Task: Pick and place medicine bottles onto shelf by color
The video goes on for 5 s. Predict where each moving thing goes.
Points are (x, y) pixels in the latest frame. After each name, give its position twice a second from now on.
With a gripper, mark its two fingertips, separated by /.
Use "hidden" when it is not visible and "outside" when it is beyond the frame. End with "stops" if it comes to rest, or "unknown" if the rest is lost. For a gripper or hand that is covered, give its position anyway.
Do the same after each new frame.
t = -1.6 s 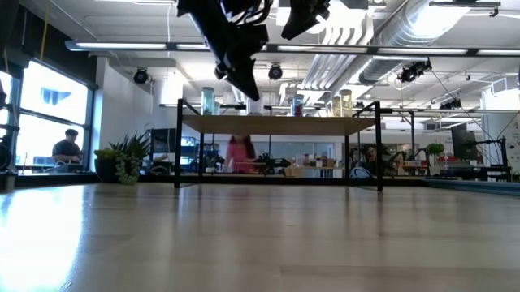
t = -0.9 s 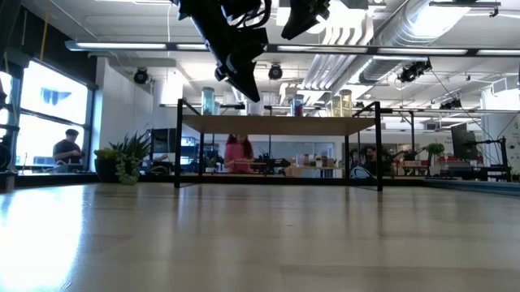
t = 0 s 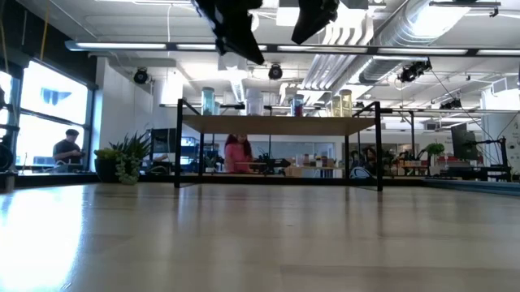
blue medicine bottle with white cap: hidden hidden hidden hidden hidden hidden hidden hidden hidden (518, 208) (449, 206)
robot's left gripper: (262, 65)/(262, 65) (231, 71)/(231, 71) (199, 73)/(199, 73) (193, 71)/(193, 71) (193, 71)/(193, 71) (194, 73)/(191, 70) (194, 74)/(191, 70) (194, 74)/(191, 70) (194, 74)/(191, 70) (194, 75)/(191, 71) (191, 71)/(187, 65)
robot's right gripper: (293, 42)/(297, 45) (318, 46)/(321, 50) (372, 77)/(375, 78) (467, 110)/(472, 110) outside outside outside outside outside outside (427, 209)/(430, 211)

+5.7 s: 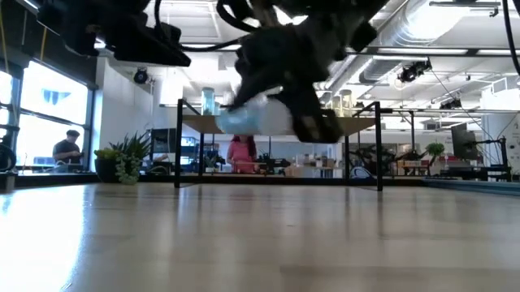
blue medicine bottle with white cap: (253, 118) (209, 84) (184, 29) (182, 22) (181, 15) (180, 11) (178, 8) (178, 8) (179, 8) stops
robot's left gripper: (190, 64)/(182, 63) (171, 67)/(160, 71) (164, 51)/(154, 60) (180, 59)/(176, 71) (153, 43)/(151, 57) (164, 28)/(162, 43) (175, 19)/(172, 34) (177, 17)/(174, 32) (180, 19)/(178, 34) (182, 13)/(178, 41) (187, 15)/(183, 40)
robot's right gripper: (237, 120)/(246, 133) (198, 84)/(204, 96) (178, 34)/(181, 45) (175, 18)/(177, 29) (175, 15)/(177, 26) (173, 5)/(175, 17) (173, 5)/(175, 17) (173, 3)/(175, 16) (174, 3)/(176, 16) (175, 6)/(177, 19) (176, 10)/(177, 22)

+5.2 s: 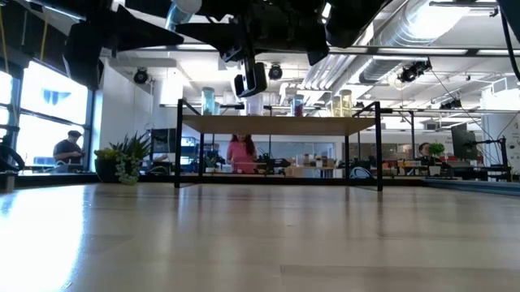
robot's left gripper: (188, 19)/(185, 39) (187, 21)/(185, 33) (187, 21)/(185, 34) (187, 22)/(185, 35) (185, 23)/(183, 36) (184, 25)/(183, 36) (185, 24)/(185, 33) (187, 25)/(187, 29) (187, 26)/(188, 26) (188, 24)/(189, 19) (189, 20)/(189, 13)
robot's right gripper: (176, 10)/(177, 22) (176, 9)/(178, 21) (176, 11)/(178, 23) (175, 10)/(178, 32) (181, 10)/(184, 39) (191, 9)/(193, 37) (196, 24)/(197, 49) (207, 13)/(202, 37) outside/(209, 4) outside outside

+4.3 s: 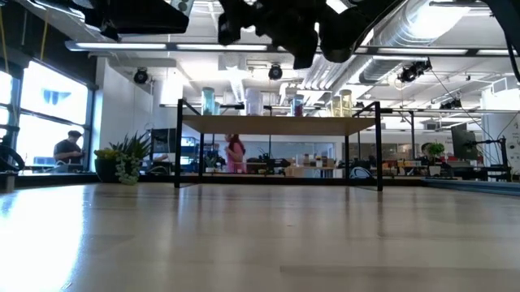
robot's left gripper: (187, 26)/(189, 23) (189, 22)/(189, 15) (189, 18)/(189, 10) (191, 19)/(190, 11) (191, 21)/(191, 13) (191, 21)/(191, 13) (192, 23)/(192, 12) (192, 20)/(190, 5) (177, 3)/outside outside outside

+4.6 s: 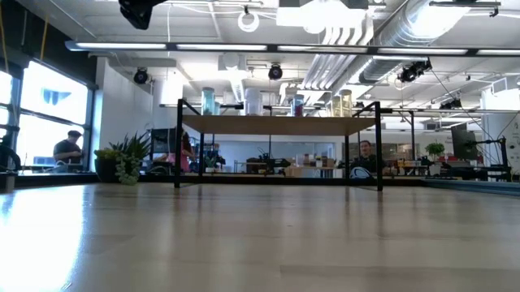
blue medicine bottle with white cap: hidden hidden hidden (320, 56) (292, 74) (296, 84) (299, 96) (297, 102) stops
robot's left gripper: outside outside (178, 10)/outside stops
robot's right gripper: outside outside (314, 31)/(315, 36) (315, 58)/(317, 63) (283, 70)/(288, 74) (287, 81)/(294, 82) (290, 93)/(298, 94) (290, 98)/(298, 99) (291, 103)/(298, 104) stops

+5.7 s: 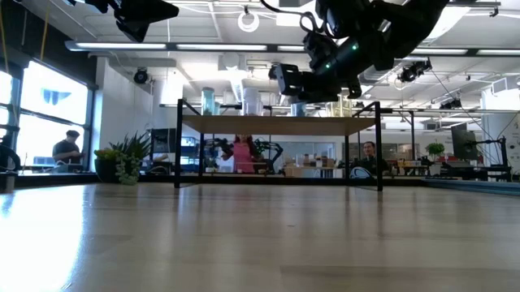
robot's right gripper: (290, 102)/(301, 103) (291, 101)/(301, 102) (292, 99)/(303, 100) (293, 96)/(304, 96) (296, 91)/(307, 92) (294, 98)/(304, 98) stops

